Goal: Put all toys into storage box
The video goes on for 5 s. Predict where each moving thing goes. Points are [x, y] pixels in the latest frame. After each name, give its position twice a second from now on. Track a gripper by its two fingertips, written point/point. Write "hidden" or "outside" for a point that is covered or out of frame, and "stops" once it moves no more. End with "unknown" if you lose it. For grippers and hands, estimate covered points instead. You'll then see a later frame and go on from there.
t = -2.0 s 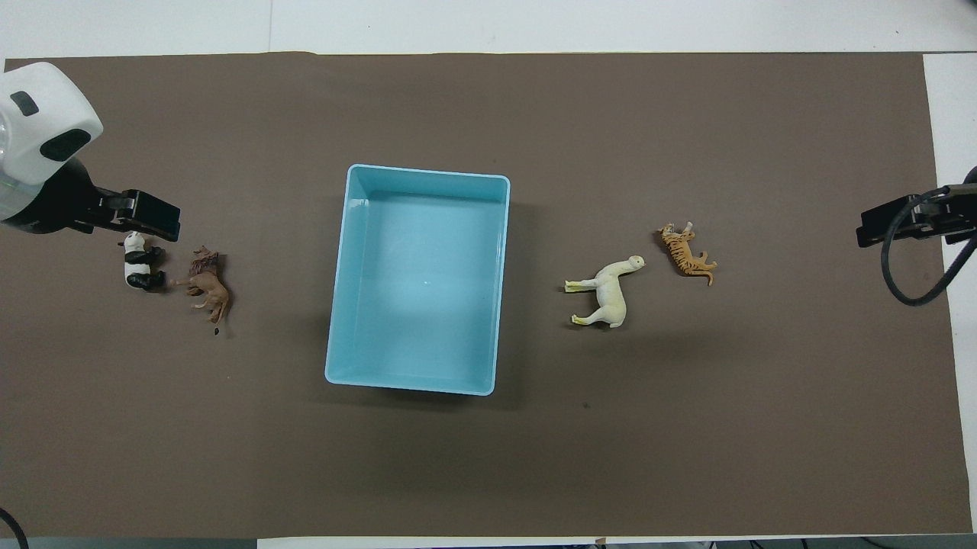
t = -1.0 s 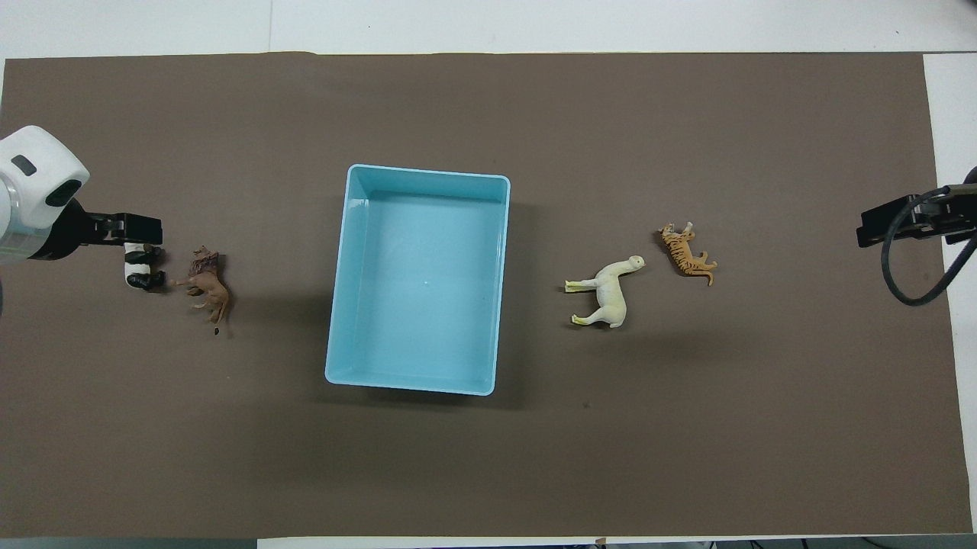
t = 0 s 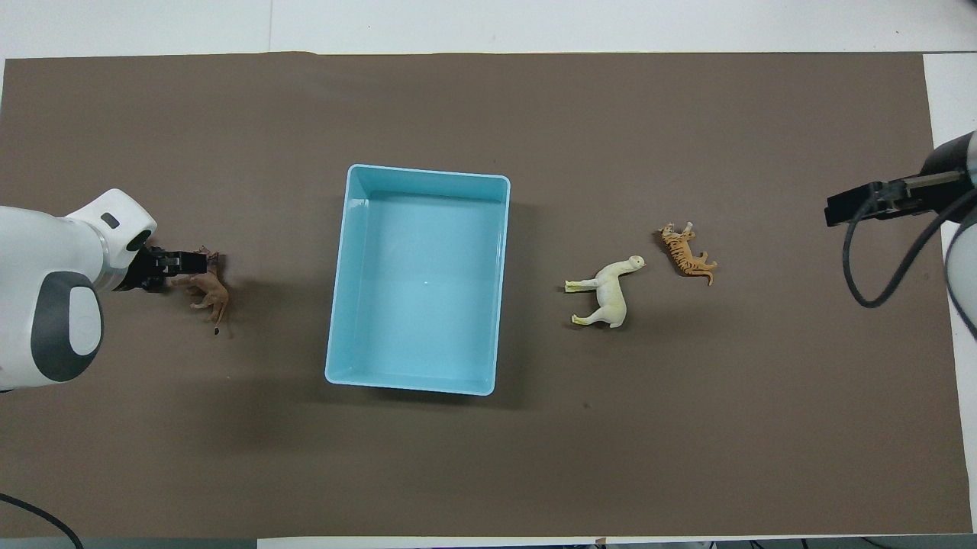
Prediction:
brown toy lion: [208, 285] [208, 285] [208, 285] [208, 285] [200, 282] [196, 277] [199, 259] [225, 227] [314, 221] hidden [392, 303]
orange toy tiger: [687, 253] [687, 253] [687, 253] [687, 253] [687, 253] [687, 253] [686, 252] [688, 241] [695, 195] [643, 186] [585, 200]
robot's left gripper: [197, 264]/[140, 267] [210, 275]/[156, 280] [223, 272]/[169, 280] [223, 276]/[170, 284] [230, 285]/[178, 294] [214, 284]/[186, 289] [203, 271]/[202, 271] [219, 239]/[218, 240] [331, 241]/[330, 241] [393, 288]/[376, 295] [399, 268]/[340, 296]
robot's right gripper: [914, 205]/[834, 215] [768, 190]/[712, 222] [707, 213]/[665, 252] [709, 230]/[669, 268] [713, 234]/[671, 269] [712, 241]/[672, 273] [705, 250]/[679, 270] [705, 247]/[681, 264] [718, 206]/[687, 219] [660, 209]/[626, 212] [629, 218]/[595, 217]

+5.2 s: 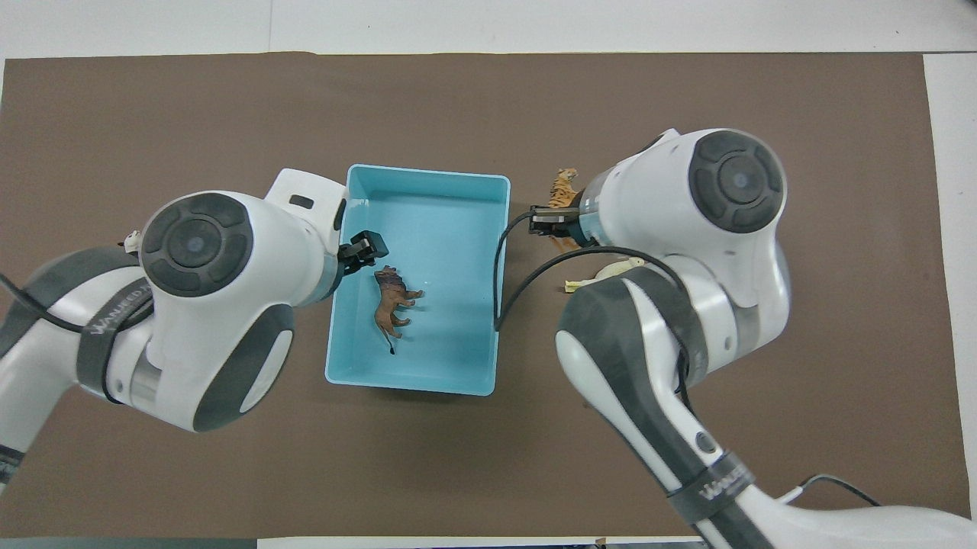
orange toy tiger: [565, 204] [429, 263] [417, 290] stops
toy panda: [142, 262] [142, 262] [142, 262] [142, 262] [142, 262] [142, 262] [141, 255] [139, 241] [195, 211] [340, 254] [367, 300]
cream toy llama: [608, 293] [608, 293] hidden [608, 293] [608, 293] [608, 293] [608, 293] [608, 293] [608, 293] [608, 291] [606, 265]
robot's left gripper: [365, 257]/[306, 288] [182, 221]/[115, 236] [154, 224]/[93, 227] [125, 231]/[65, 231] [154, 237]/[98, 237] [161, 242]/[106, 241] [157, 243]/[122, 243] [154, 225]/[118, 227] [212, 191]/[172, 204] [358, 233]/[323, 250] [392, 249]/[340, 275]
robot's right gripper: [576, 230]/[541, 228] [455, 284]/[413, 286] [544, 248]/[479, 254] [646, 204]/[583, 210] [677, 213]/[617, 226] [659, 258]/[605, 273] [639, 263]/[586, 278] [631, 275]/[579, 288] [630, 288]/[582, 300] [618, 292]/[595, 297] [622, 262]/[596, 266]

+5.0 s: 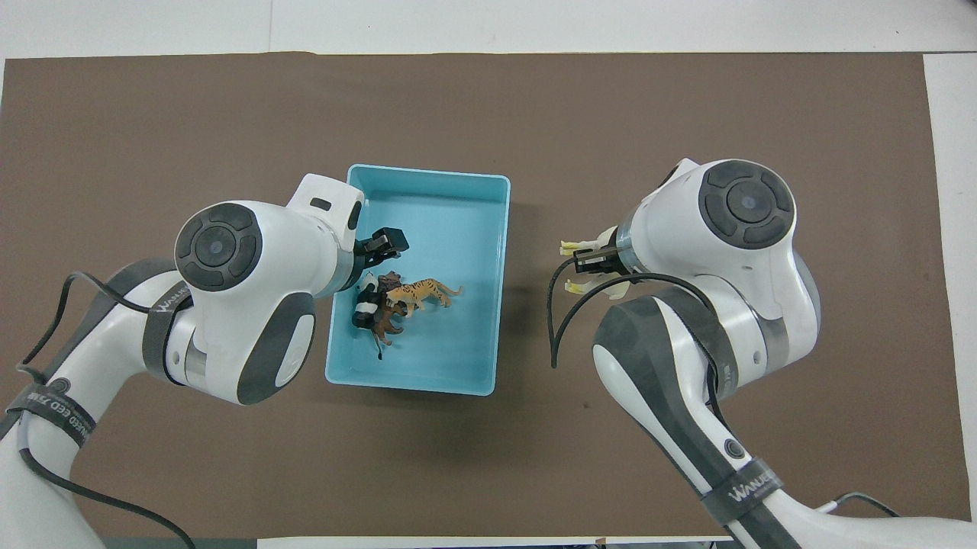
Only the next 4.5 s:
cream toy llama: [606, 262] [482, 300] [442, 330] [449, 339] stops
robot's left gripper: [392, 249]/[339, 276] [312, 232]/[252, 260] [233, 263]/[157, 274] [187, 267]/[109, 273] [175, 245]/[94, 252] [185, 251]/[103, 255] [184, 250]/[102, 254] [181, 245]/[98, 248] [172, 240]/[87, 243] [170, 239]/[85, 243]
robot's right gripper: [621, 260]/[594, 264] [499, 298]/[470, 298] [459, 318]/[417, 318] [553, 264]/[487, 262] [736, 208]/[663, 213] [884, 256]/[803, 255] [927, 248]/[842, 245] [949, 243]/[864, 237] stops

